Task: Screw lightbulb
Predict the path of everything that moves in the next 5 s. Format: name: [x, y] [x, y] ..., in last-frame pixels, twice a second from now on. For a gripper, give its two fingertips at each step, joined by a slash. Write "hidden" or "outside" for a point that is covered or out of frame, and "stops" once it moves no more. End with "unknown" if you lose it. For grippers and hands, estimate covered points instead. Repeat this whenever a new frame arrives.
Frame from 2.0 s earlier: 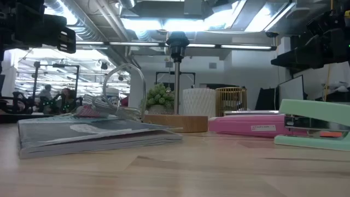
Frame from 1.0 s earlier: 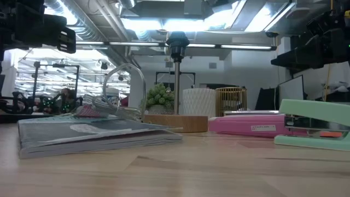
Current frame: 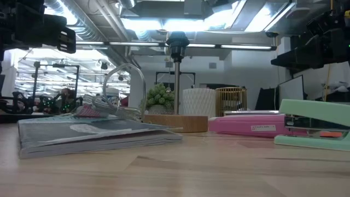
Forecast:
robot's left gripper: [64, 23]/[64, 23] [64, 19]/[64, 19] outside outside outside outside [173, 5]/[173, 5] [184, 52]/[184, 52] [179, 86]/[179, 86] [177, 88]/[177, 88] [170, 95]/[174, 93]

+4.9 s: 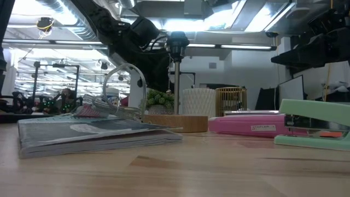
lamp with wooden base: [177, 88] [177, 88] [177, 88] [177, 88] [177, 88] [172, 87] [173, 87] [173, 87] [173, 86] [174, 83] [173, 69]
robot's left gripper: [170, 95]/[173, 94] [162, 77]/[166, 75] [151, 66]/[153, 60] [170, 74]/[174, 71] [183, 82]/[189, 80] [180, 81]/[181, 80] [182, 77]/[183, 77] [184, 75]/[186, 74] [180, 80]/[182, 80] [184, 71]/[190, 69] [183, 55]/[188, 54]
robot's right gripper: [278, 60]/[270, 63] [278, 61]/[270, 63] [278, 61]/[270, 64] [278, 61]/[270, 64] [278, 61]/[270, 64] [278, 61]/[270, 64] [278, 61]/[270, 64] [278, 61]/[270, 64] [278, 61]/[270, 64] [278, 59]/[270, 65] [269, 61]/[271, 71]

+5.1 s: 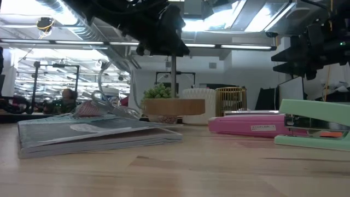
lamp with wooden base: [173, 66] [169, 78] [171, 85] [169, 88] stops
robot's left gripper: [183, 55]/[188, 53] [175, 70]/[180, 69] [181, 86]/[187, 84] [169, 78]/[173, 76] [158, 72]/[162, 70] [158, 59]/[162, 55] [156, 57]/[159, 53] stops
robot's right gripper: [269, 62]/[272, 71] [269, 62]/[272, 71] [269, 62]/[272, 71] [270, 62]/[271, 71] [269, 64]/[273, 73] [268, 87]/[276, 94] [259, 91]/[268, 93] [254, 94]/[261, 98] [264, 105]/[271, 112] [259, 110]/[266, 119] [256, 116]/[261, 119]

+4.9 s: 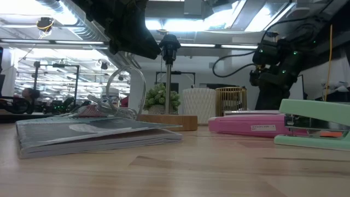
white lightbulb: hidden hidden hidden hidden [247, 104] [245, 88] [245, 63] [235, 32] [232, 12] [215, 9] [189, 3]
robot's left gripper: [156, 58]/[159, 54] [155, 58]/[159, 54] [154, 59]/[157, 56] [154, 60]/[157, 56] [154, 60]/[157, 56] [154, 60]/[157, 56] [154, 60]/[157, 55] [162, 50]/[166, 44] [173, 28]/[177, 22] [162, 5]/outside [161, 13]/[166, 9]
robot's right gripper: [256, 114]/[261, 119] [259, 125]/[264, 126] [256, 128]/[259, 128] [255, 125]/[258, 125] [251, 114]/[254, 115] [247, 95]/[250, 97] [241, 68]/[244, 73] [231, 37]/[232, 43] [228, 14]/[227, 22] [209, 16]/[207, 23] [180, 7]/[179, 14]

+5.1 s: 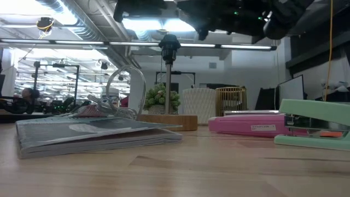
white lightbulb: [183, 2] [179, 10] [174, 11] [172, 16] [171, 19] stops
robot's left gripper: [161, 13]/[166, 9] [161, 13]/[166, 9] [161, 13]/[166, 8] [159, 22]/[163, 18] [159, 18]/[163, 14] outside outside [172, 6]/[177, 2] stops
robot's right gripper: [176, 8]/[175, 15] [169, 20]/[169, 26] [165, 20]/[165, 25] [164, 32]/[164, 36] [164, 34]/[164, 38] [164, 34]/[164, 38] [164, 34]/[164, 38] [164, 34]/[165, 39] [164, 34]/[165, 39] [164, 35]/[165, 42] [168, 33]/[169, 41]

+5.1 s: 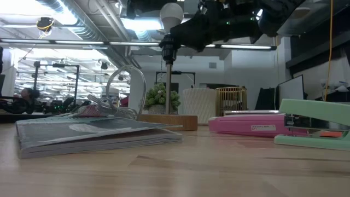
robot's right gripper: [170, 33]/[171, 40] [180, 22]/[179, 31] [184, 14]/[185, 22] [184, 14]/[184, 17] [184, 11]/[184, 15] [184, 2]/[183, 10] [182, 4]/[183, 11] outside/[183, 5] outside [177, 2]/[177, 9] [176, 7]/[177, 14]

